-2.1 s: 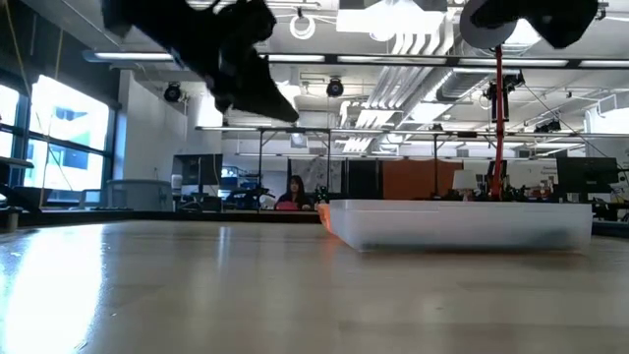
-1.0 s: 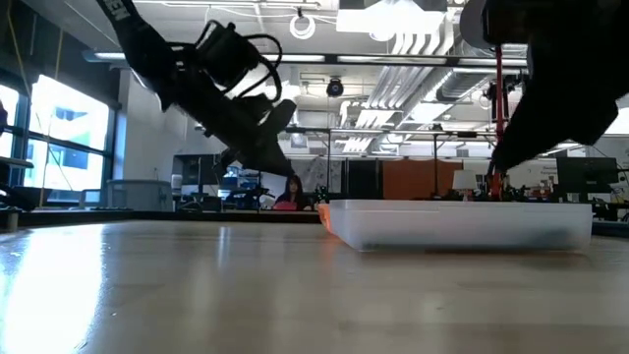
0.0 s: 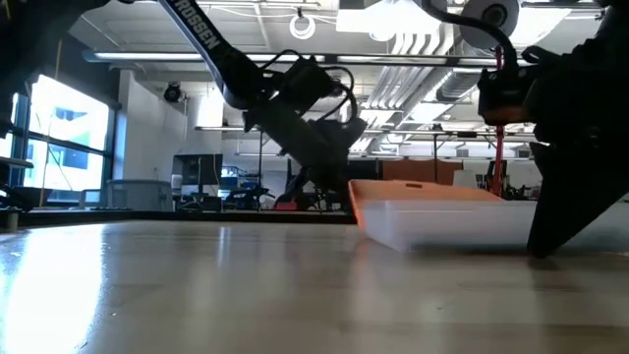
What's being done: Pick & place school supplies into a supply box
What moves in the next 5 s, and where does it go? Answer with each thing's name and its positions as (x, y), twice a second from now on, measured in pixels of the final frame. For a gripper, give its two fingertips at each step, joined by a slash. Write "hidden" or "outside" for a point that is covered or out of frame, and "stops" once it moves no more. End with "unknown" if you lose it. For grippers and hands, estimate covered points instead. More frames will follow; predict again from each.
translucent supply box with orange lid: (494, 218) (502, 199) (511, 185) (521, 177) (531, 169) (503, 173) (442, 177) (429, 177) (424, 175) (418, 161) (420, 161)
robot's left gripper: (365, 197)/(365, 197) (393, 170)/(395, 169) (414, 134)/(415, 134) (401, 150)/(401, 150) (405, 141)/(405, 141) (426, 108)/(428, 107) (424, 105)/(424, 104) (394, 53)/(394, 53) (349, 26)/(350, 25) (344, 6)/(346, 3) outside
robot's right gripper: (526, 256)/(526, 256) (531, 260)/(531, 260) (537, 262)/(537, 262) (553, 256)/(553, 256) (546, 116)/(546, 116) (534, 101)/(534, 101) (533, 71)/(533, 71) (603, 61)/(603, 61) outside outside outside

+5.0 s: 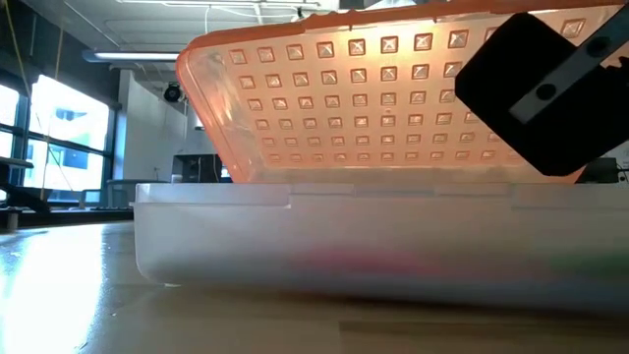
translucent supply box with orange lid: (420, 161) (417, 162) (427, 165) (407, 170) (427, 176) (429, 210) (436, 212) stops
robot's left gripper: outside (254, 15)/(254, 15) (303, 61)/(303, 58) (319, 44)/(319, 43) (349, 58)/(349, 58) (358, 38)/(358, 38) (292, 108)/(292, 108) (317, 154)/(318, 153) (336, 150)/(338, 149) (293, 20)/(294, 17) outside
robot's right gripper: outside outside outside outside outside outside (468, 135)/(468, 135) (522, 212)/(522, 212) (463, 174)/(463, 174) outside outside

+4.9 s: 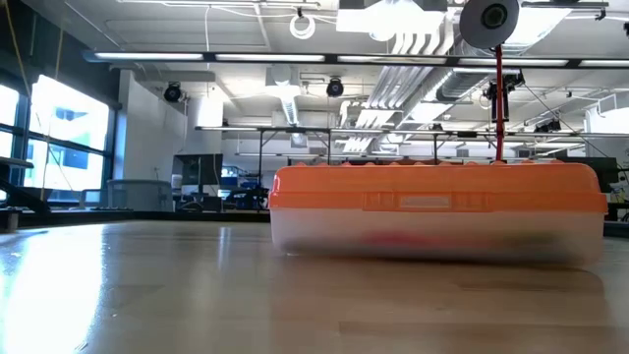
robot's left gripper: outside outside outside (162, 70)/(160, 68) (164, 107)/(161, 106) stops
robot's right gripper: outside outside outside (569, 7)/(569, 7) (510, 68)/(510, 68) stops

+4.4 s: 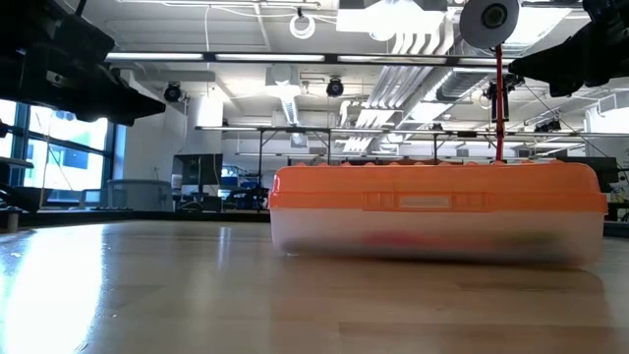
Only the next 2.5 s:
robot's left gripper: (164, 108)/(161, 107) (164, 108)/(161, 107) (164, 108)/(161, 107) (158, 107)/(153, 106) (128, 95)/(121, 92) (123, 92)/(115, 89)

